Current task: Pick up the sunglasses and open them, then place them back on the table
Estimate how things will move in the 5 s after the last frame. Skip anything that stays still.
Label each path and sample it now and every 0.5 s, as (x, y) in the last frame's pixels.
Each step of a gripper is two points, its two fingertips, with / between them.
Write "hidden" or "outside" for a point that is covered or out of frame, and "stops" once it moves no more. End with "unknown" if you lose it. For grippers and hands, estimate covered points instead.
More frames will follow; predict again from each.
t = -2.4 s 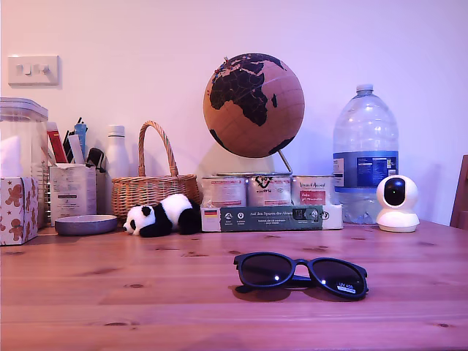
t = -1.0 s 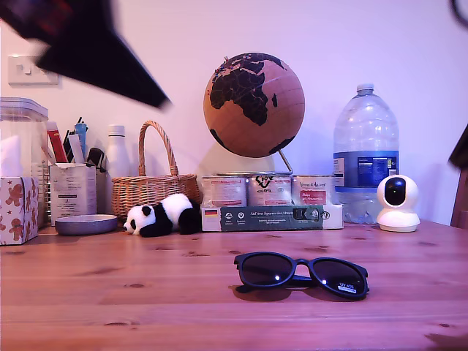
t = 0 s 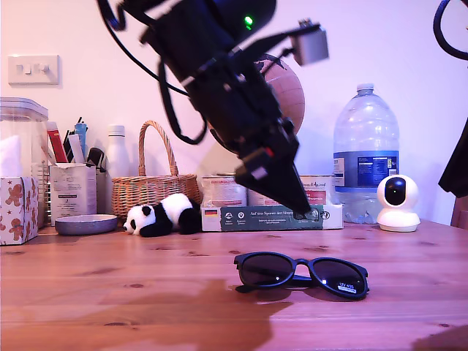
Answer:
black sunglasses: (301, 276) (302, 276) (302, 276) (303, 276) (306, 277) (309, 278) (300, 278) (287, 273) (276, 257) (267, 236) (259, 219)
robot's left gripper: (308, 202)/(311, 210) (315, 257)/(318, 268) (307, 250)/(309, 262) (311, 252)/(313, 264) (312, 262)/(315, 274) (311, 265)/(312, 268) (304, 267)/(304, 268) (284, 264)/(284, 266) (274, 248)/(274, 249) (271, 209)/(271, 210) (268, 206)/(268, 207)
robot's right gripper: (441, 189)/(449, 192) (441, 188)/(449, 192) (441, 188)/(449, 192) (440, 187)/(448, 191) (440, 187)/(448, 191) (440, 187)/(448, 191) (439, 187)/(447, 191) (436, 183)/(444, 187) (435, 183)/(443, 187) (413, 191)/(422, 194) (410, 189)/(417, 192)

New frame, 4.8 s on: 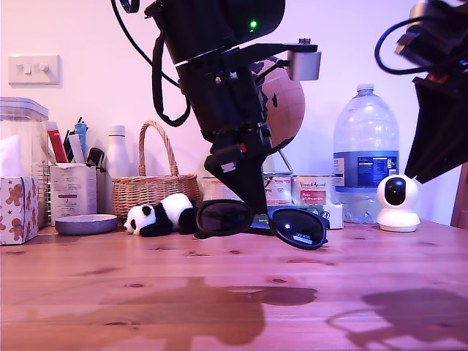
black sunglasses: (262, 224) (255, 209) (246, 192) (243, 190) (239, 188) (238, 188) (239, 188) (241, 186) (245, 183) (244, 185) (238, 215)
robot's left gripper: (266, 210)/(266, 211) (272, 184)/(272, 185) (247, 176)/(247, 178) (225, 182)/(225, 184) (234, 172)/(234, 174) (237, 172)/(238, 174) (238, 173)/(238, 175) (247, 164)/(248, 166) (249, 163)/(250, 164) (248, 163)/(249, 164) (237, 202)/(238, 203)
robot's right gripper: (408, 177)/(415, 181) (413, 199)/(421, 202) (388, 182)/(395, 186) (335, 153)/(337, 156) (312, 187)/(318, 195) (307, 181)/(312, 189) (304, 181)/(309, 189) (307, 189)/(313, 196) (308, 190)/(314, 196) (335, 209)/(342, 213) (346, 200)/(354, 206)

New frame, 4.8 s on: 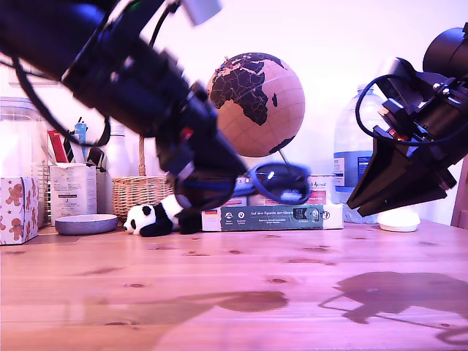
black sunglasses: (244, 187) (230, 256) (225, 266) (221, 275) (219, 278) (217, 280) (222, 279) (221, 280) (222, 279) (230, 279) (234, 281)
robot's left gripper: (240, 171)/(241, 173) (232, 235)/(233, 236) (236, 264)/(237, 265) (229, 265)/(232, 269) (226, 267)/(230, 275) (226, 272)/(229, 280) (233, 270)/(233, 271) (230, 273)/(233, 280) (227, 274)/(230, 283) (234, 272)/(235, 276) (241, 272)/(241, 273)
robot's right gripper: (349, 208)/(357, 214) (345, 197)/(353, 203) (347, 200)/(356, 207) (348, 202)/(356, 208) (337, 203)/(346, 210) (336, 206)/(345, 213) (335, 207)/(344, 214) (338, 210)/(347, 216) (338, 210)/(347, 217) (337, 211)/(346, 218) (331, 195)/(340, 203)

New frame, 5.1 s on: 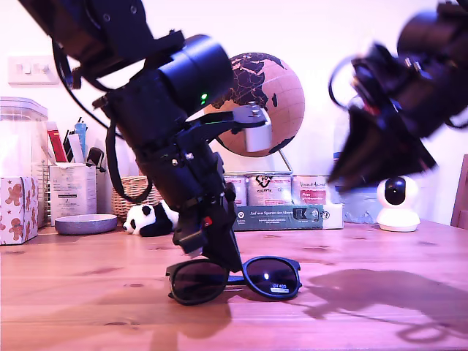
black sunglasses: (234, 281) (233, 274) (241, 214) (253, 189) (256, 155) (236, 179) (240, 165) (219, 153) (216, 168) (212, 182) (212, 184)
robot's left gripper: (240, 271)/(240, 273) (238, 263)/(238, 264) (246, 197)/(246, 199) (259, 185)/(259, 187) (257, 137)/(257, 139) (235, 167)/(235, 169) (236, 141)/(237, 142) (217, 137)/(218, 137) (211, 154)/(212, 154) (210, 169)/(211, 170) (211, 169)/(211, 170)
robot's right gripper: (328, 187)/(337, 195) (326, 174)/(335, 182) (328, 148)/(338, 158) (334, 130)/(344, 142) (299, 160)/(305, 175) (316, 145)/(319, 160) (314, 146)/(318, 167) (294, 140)/(300, 169) (286, 149)/(294, 178) (273, 137)/(279, 168) (277, 160)/(287, 189)

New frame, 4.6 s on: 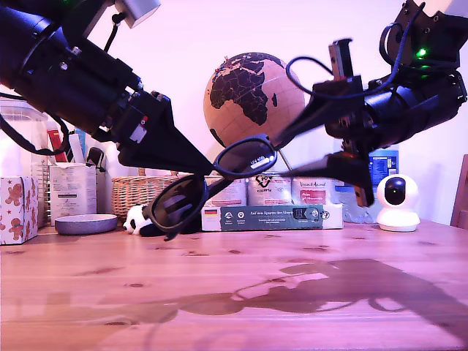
black sunglasses: (211, 186) (212, 184) (213, 182) (209, 177) (194, 199) (187, 277) (195, 279) (185, 279) (183, 278) (186, 275) (186, 274)
robot's left gripper: (210, 169)/(211, 170) (211, 170)/(212, 171) (217, 162)/(218, 163) (216, 159)/(217, 160) (200, 166)/(201, 166) (203, 249)/(204, 250) (203, 268)/(204, 269) (194, 272)/(199, 279) (194, 277)/(199, 285) (197, 274)/(200, 280) (196, 275)/(196, 276)
robot's right gripper: (273, 141)/(280, 172) (276, 161)/(285, 190) (281, 177)/(293, 204) (293, 202)/(307, 225) (289, 194)/(303, 219) (291, 197)/(306, 221) stops

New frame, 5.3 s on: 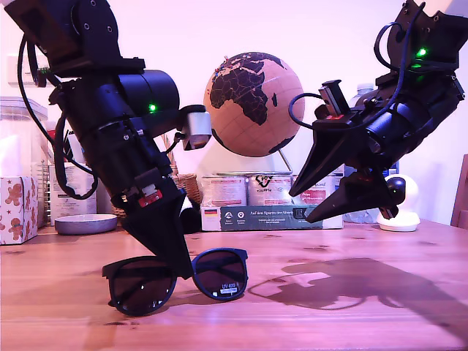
black sunglasses: (176, 281) (170, 294) (169, 295) (172, 281) (192, 257) (203, 217) (209, 196) (216, 181) (224, 231) (246, 218) (282, 196)
robot's left gripper: (186, 281)/(187, 281) (184, 296)/(185, 299) (176, 299)/(177, 301) (178, 278)/(178, 279) (198, 253)/(198, 254) (209, 214)/(209, 216) (201, 193)/(201, 197) (219, 176)/(219, 179) (219, 232)/(217, 236) (242, 219)/(239, 222) (283, 194)/(281, 198)
robot's right gripper: (291, 198)/(305, 221) (291, 198)/(305, 221) (291, 198)/(305, 221) (294, 205)/(309, 227) (300, 207)/(315, 228) (318, 188)/(332, 208) (310, 167)/(316, 188) (287, 161)/(291, 182) (277, 153)/(289, 174) (268, 140)/(282, 160) (282, 162)/(299, 180)

